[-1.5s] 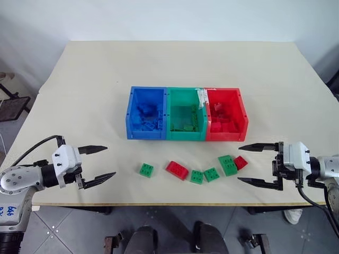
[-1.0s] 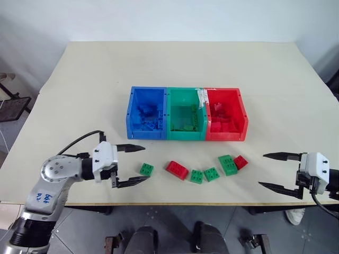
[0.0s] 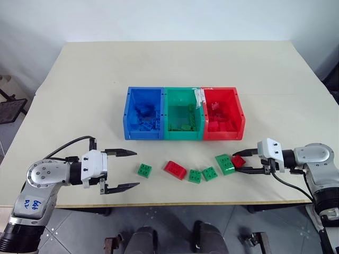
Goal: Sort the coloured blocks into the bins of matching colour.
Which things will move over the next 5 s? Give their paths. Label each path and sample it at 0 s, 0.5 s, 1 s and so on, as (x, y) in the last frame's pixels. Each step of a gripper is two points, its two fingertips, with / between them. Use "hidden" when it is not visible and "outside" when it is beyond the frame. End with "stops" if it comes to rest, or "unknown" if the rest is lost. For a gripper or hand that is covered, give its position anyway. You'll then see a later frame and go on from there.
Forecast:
small red block: (238, 161) (230, 143) (222, 125) (213, 110) (216, 110) hidden hidden hidden (212, 110) stops
long green block: (225, 164) (225, 164) (225, 164) (223, 164) (225, 165) (210, 141) (192, 112) (183, 107) stops
square green block: (209, 174) (210, 174) (210, 174) (209, 173) (211, 174) (210, 174) (209, 174) (209, 174) (208, 173) (208, 173) (208, 166)
left gripper: (137, 154)/(140, 183) (140, 151)/(144, 180) (143, 149)/(147, 176) (147, 145)/(151, 172) (144, 152)/(148, 179) (134, 148)/(142, 174) (121, 144)/(134, 167) (122, 143)/(136, 166) (141, 149)/(149, 176) (151, 156)/(155, 184) (145, 155)/(150, 183)
right gripper: (233, 155)/(235, 169) (243, 155)/(241, 172) (254, 155)/(248, 175) (262, 159)/(254, 183) (233, 157)/(222, 176) (215, 137)/(206, 152) (198, 110)/(190, 121) (198, 109)/(190, 127) (230, 139)/(225, 165) (233, 161)/(233, 186) (198, 157)/(201, 177)

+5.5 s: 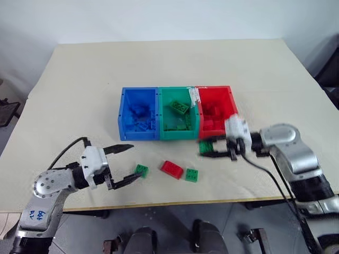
small red block: (209, 110) hidden (212, 110) (208, 109) hidden hidden hidden hidden (215, 111) stops
square green block: (206, 147) (184, 109) (182, 120) (179, 120) (179, 120) (179, 120) (177, 120) (178, 118) stops
square green block: (192, 175) (193, 176) (194, 176) (191, 176) (189, 149) (187, 122) (179, 117) (183, 118) (187, 119) stops
long red block: (172, 170) (173, 170) (174, 170) (172, 170) (172, 170) (172, 171) (171, 171) (173, 171) (176, 170) (176, 170) (200, 144)
square green block: (141, 171) (142, 171) (143, 171) (141, 172) (141, 172) (141, 173) (140, 173) (142, 172) (146, 170) (145, 171) (148, 170)
left gripper: (134, 146)/(144, 172) (122, 138)/(137, 161) (129, 143)/(137, 170) (150, 156)/(152, 185) (139, 150)/(146, 177) (128, 145)/(139, 169) (119, 140)/(133, 162) (124, 144)/(132, 168) (143, 151)/(143, 177) (178, 158)/(174, 178) (196, 138)/(196, 150)
right gripper: (199, 141)/(199, 154) (180, 99)/(174, 112) (210, 131)/(206, 157) (246, 156)/(244, 183) (226, 134)/(222, 156) (205, 112)/(199, 129) (189, 96)/(179, 112) (209, 127)/(205, 151) (227, 155)/(226, 185) (234, 161)/(230, 190) (253, 153)/(240, 177)

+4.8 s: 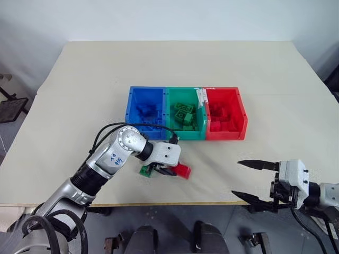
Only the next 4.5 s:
long red block: (180, 170) (230, 104) (225, 109) (219, 114) (218, 116) (216, 116) (218, 116) (217, 116) (215, 116) (215, 116)
square green block: (146, 170) (150, 169) (148, 170) (145, 171) (145, 171) (144, 171) (148, 168) (171, 133) (183, 120) (182, 125)
left gripper: (180, 164)/(177, 175) (220, 99)/(226, 113) (174, 114)/(180, 133) (128, 129)/(134, 152) (103, 153)/(107, 180) (141, 157)/(139, 182) (149, 159)/(147, 175) (171, 127)/(173, 139) (165, 107)/(172, 128) (139, 119)/(144, 143)
right gripper: (237, 162)/(231, 191) (278, 139)/(252, 155) (249, 139)/(232, 160) (221, 138)/(212, 166) (200, 148)/(200, 178) (211, 156)/(210, 185) (216, 156)/(213, 185) (236, 146)/(222, 169) (239, 139)/(222, 161) (232, 138)/(218, 163)

